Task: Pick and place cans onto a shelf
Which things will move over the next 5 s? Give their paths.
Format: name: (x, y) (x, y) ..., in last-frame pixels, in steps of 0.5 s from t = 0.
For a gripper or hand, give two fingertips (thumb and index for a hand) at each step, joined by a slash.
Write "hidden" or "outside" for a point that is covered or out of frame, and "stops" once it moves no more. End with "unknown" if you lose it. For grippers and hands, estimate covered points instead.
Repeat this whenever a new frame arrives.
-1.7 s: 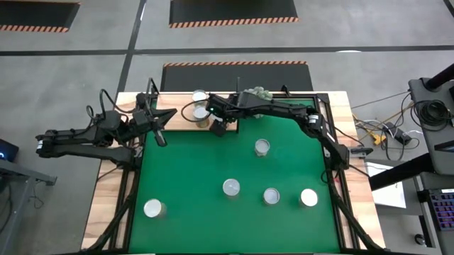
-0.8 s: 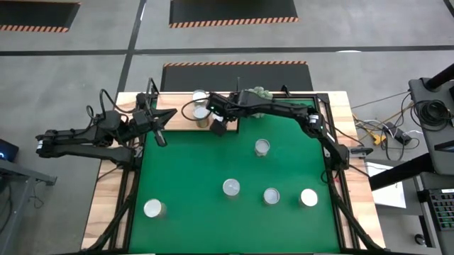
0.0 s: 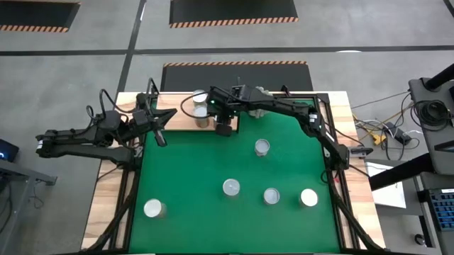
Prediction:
robot's right gripper: (219, 119)/(220, 116) (217, 118)/(217, 118) (218, 116)/(218, 116) (220, 114)/(220, 114) (219, 161)/(219, 161) (227, 188)/(227, 188) (234, 185)/(234, 184) (234, 192)/(235, 177) (232, 196)/(233, 178) stops

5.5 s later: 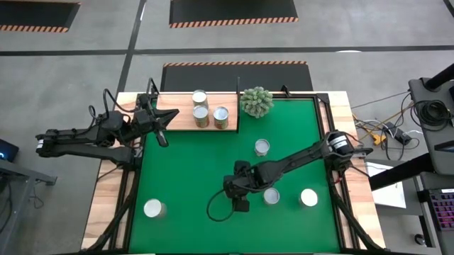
green-labelled tin can: (231, 189) (225, 173) (219, 136) (219, 96) (222, 94) (223, 98) (223, 97) (223, 99) (223, 100) stops
hand on the right: outside outside outside outside (264, 250)/(253, 228) (260, 249)/(250, 227) (261, 252)/(251, 233) (256, 252)/(248, 238) (251, 253)/(244, 242) (249, 254)/(242, 243) (248, 254)/(241, 247)
robot's right gripper: (232, 198)/(233, 180) (232, 192)/(232, 176) (221, 141)/(220, 123) (222, 92)/(224, 77) (225, 98)/(224, 85) (224, 101)/(224, 87) (223, 96)/(223, 85) (223, 93)/(223, 91) (220, 98)/(220, 98) stops

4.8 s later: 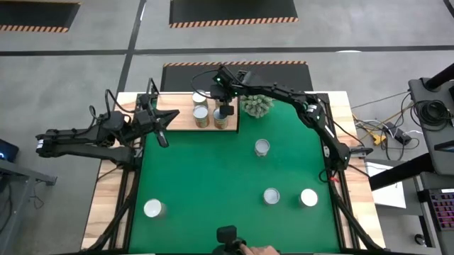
robot's left gripper: (179, 110)/(179, 110) (179, 110)/(179, 110) (186, 113)/(186, 113) (193, 114)/(193, 114) (201, 110)/(201, 110) (202, 97)/(202, 97) (202, 100)/(202, 100) (203, 101)/(203, 101) (204, 101)/(204, 101) (204, 100)/(204, 100) (209, 109)/(209, 109)
robot's right gripper: (219, 98)/(219, 98) (219, 100)/(219, 100) (220, 100)/(220, 100) (227, 126)/(227, 126) (238, 142)/(238, 142) (244, 141)/(244, 141) stops

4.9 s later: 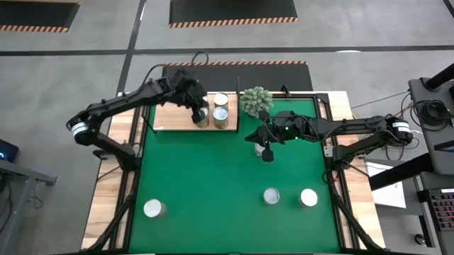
white-topped tin can: (155, 209) (155, 209) (155, 209) hidden hidden hidden hidden hidden hidden (171, 123) (164, 119)
robot's left gripper: (208, 105)/(208, 105) (201, 149)/(201, 149) (179, 195)/(179, 195) (158, 213)/(160, 213) (145, 203)/(161, 208) (144, 203)/(162, 211) (146, 204)/(160, 211) (176, 178)/(188, 187) (172, 132)/(183, 143) (164, 109)/(174, 118) (156, 111)/(167, 119)

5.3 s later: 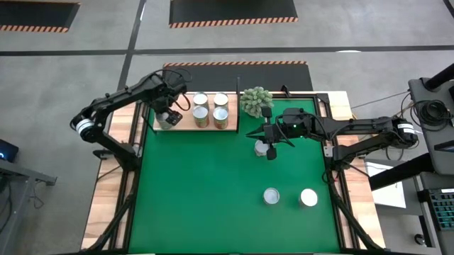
robot's left gripper: (157, 110)/(169, 119) (157, 107)/(169, 117) (159, 105)/(167, 112) (163, 114)/(164, 115) (162, 112)/(162, 112) (176, 105)/(176, 105) (201, 136)/(201, 136) (197, 131)/(197, 131) stops
robot's right gripper: (246, 135)/(246, 135) (246, 136)/(246, 136) (246, 136)/(246, 136) (246, 136)/(246, 136) (246, 136)/(246, 136) (246, 136)/(246, 136) (246, 134)/(246, 134) (259, 169)/(259, 169) (303, 183)/(303, 183) (306, 189)/(312, 186) (306, 204)/(322, 197)

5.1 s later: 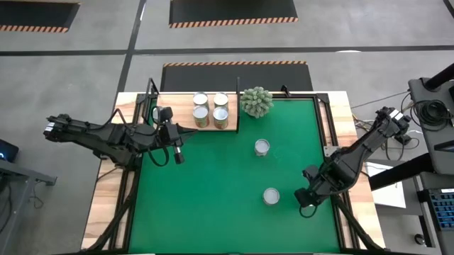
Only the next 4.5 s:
blue-labelled tin can: (308, 198) hidden hidden hidden (267, 149) (231, 132) (194, 115) (193, 132) (202, 148) (205, 156)
robot's left gripper: (198, 129)/(198, 129) (198, 130)/(198, 130) (198, 129)/(198, 129) (193, 127)/(193, 127) (183, 121)/(183, 121) stops
robot's right gripper: (306, 204)/(321, 197) (302, 203)/(318, 196) (302, 204)/(315, 199) (305, 190)/(318, 182) (270, 159)/(281, 148) (226, 133)/(233, 118) (197, 118)/(202, 102) (194, 134)/(195, 119) (207, 157)/(205, 143) (209, 159)/(207, 145)

